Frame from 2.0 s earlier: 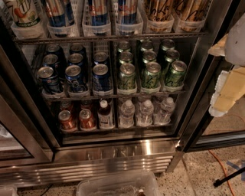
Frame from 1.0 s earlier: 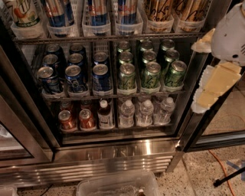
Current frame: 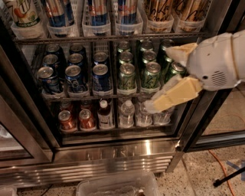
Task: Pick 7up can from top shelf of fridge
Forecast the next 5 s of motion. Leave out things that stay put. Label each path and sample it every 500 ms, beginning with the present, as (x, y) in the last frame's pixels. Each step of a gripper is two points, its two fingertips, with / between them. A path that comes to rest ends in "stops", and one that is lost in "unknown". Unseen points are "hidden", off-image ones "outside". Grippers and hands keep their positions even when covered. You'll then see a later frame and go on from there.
robot gripper with yellow fingers: (146, 108)/(166, 50) (144, 104)/(165, 46) (141, 98)/(165, 41) (120, 92)/(157, 40) (83, 78)/(136, 32) (79, 76)/(135, 31) (70, 68)/(133, 27) (65, 61)/(131, 24) (59, 53)/(129, 21) (48, 49)/(123, 18) (29, 49)/(107, 15)

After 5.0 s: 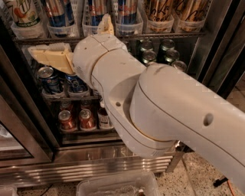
robot gripper with yellow fingers: (29, 49)/(107, 15) (19, 50)/(98, 16) (9, 50)/(89, 17) (2, 50)/(82, 18) (1, 51)/(79, 20) (0, 53)/(76, 23) (0, 56)/(72, 28) (0, 54)/(68, 23) (0, 52)/(65, 21) (0, 50)/(63, 20) (0, 47)/(61, 19)

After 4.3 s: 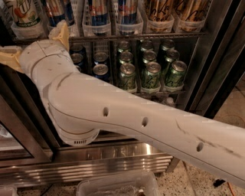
robot gripper with yellow fingers: (0, 51)/(64, 21) (0, 48)/(62, 19) (0, 46)/(60, 18) (0, 43)/(57, 16) (0, 39)/(51, 16) (0, 34)/(46, 16) (0, 30)/(44, 14) (0, 26)/(42, 11) (3, 21)/(41, 8) (2, 19)/(40, 6) (0, 17)/(39, 3)

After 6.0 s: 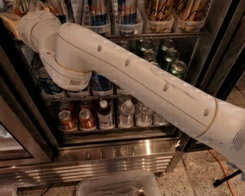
white and green 7up can: (24, 15) (23, 15) (23, 15) (23, 14) (24, 13) (21, 8) (18, 5) (15, 5) (13, 14) (15, 23) (26, 33)
robot gripper with yellow fingers: (0, 15)/(38, 2) (2, 14)/(37, 2) (3, 13)/(37, 2) (5, 12)/(36, 2) (5, 11)/(36, 0) (1, 7)/(34, 0) (0, 6)/(31, 0) (0, 10)/(28, 0) (0, 23)/(27, 0) (0, 35)/(30, 12) (10, 47)/(40, 24)

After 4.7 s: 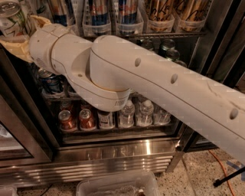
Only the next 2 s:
white and green 7up can: (16, 26) (31, 37) (45, 48) (60, 59) (76, 73)
robot gripper with yellow fingers: (0, 39)/(31, 16) (15, 51)/(45, 28) (30, 62)/(59, 39) (46, 74)/(73, 51) (63, 88)/(88, 64)

